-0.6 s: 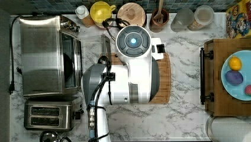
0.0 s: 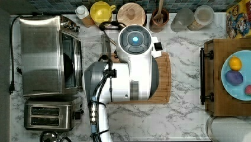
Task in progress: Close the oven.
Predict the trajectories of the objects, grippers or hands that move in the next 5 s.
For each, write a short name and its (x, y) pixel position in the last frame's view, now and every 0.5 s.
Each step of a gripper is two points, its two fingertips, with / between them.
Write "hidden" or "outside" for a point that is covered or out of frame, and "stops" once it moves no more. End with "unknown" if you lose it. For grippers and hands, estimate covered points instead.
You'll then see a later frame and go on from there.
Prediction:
gripper: (131, 62)/(128, 60) (124, 56)/(120, 55) (127, 58)/(124, 58) (123, 62)/(120, 63) (120, 68)/(117, 67) (120, 67)/(117, 67) (114, 65)/(111, 65) (113, 64)/(110, 64) (112, 64)/(110, 64) (111, 63)/(109, 63) (106, 62)/(103, 62)

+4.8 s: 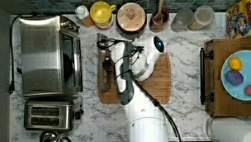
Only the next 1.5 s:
gripper: (108, 63)/(105, 63) (105, 61)/(101, 61) (100, 59)/(97, 59) (94, 57)/(90, 57)

